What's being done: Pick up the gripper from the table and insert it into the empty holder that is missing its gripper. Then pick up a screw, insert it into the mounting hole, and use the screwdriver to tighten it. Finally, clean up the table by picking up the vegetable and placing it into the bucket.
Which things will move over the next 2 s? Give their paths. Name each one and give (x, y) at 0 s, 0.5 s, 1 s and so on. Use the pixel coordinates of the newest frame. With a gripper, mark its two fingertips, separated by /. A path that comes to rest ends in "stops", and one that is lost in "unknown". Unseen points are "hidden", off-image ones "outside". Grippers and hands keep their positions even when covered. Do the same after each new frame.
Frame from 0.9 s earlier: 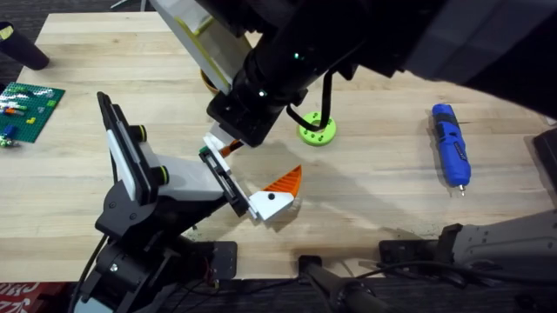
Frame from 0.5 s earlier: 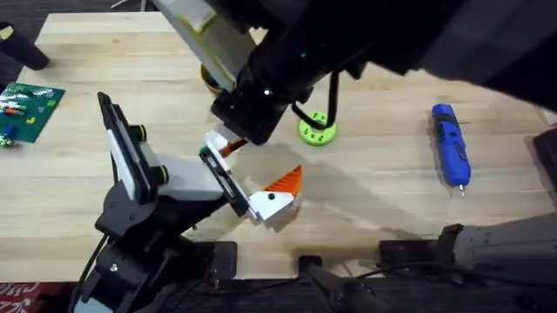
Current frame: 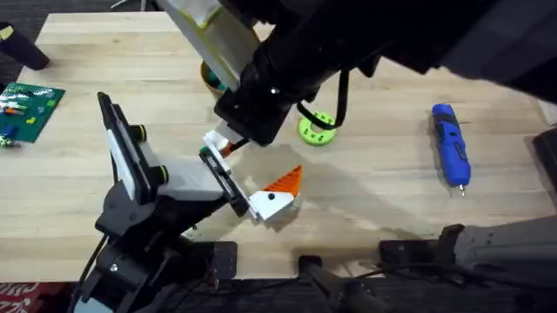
right gripper: (263, 78)/(280, 61) (260, 76)/(276, 59) (252, 71)/(269, 54) (248, 66)/(265, 49) (245, 64)/(262, 48)

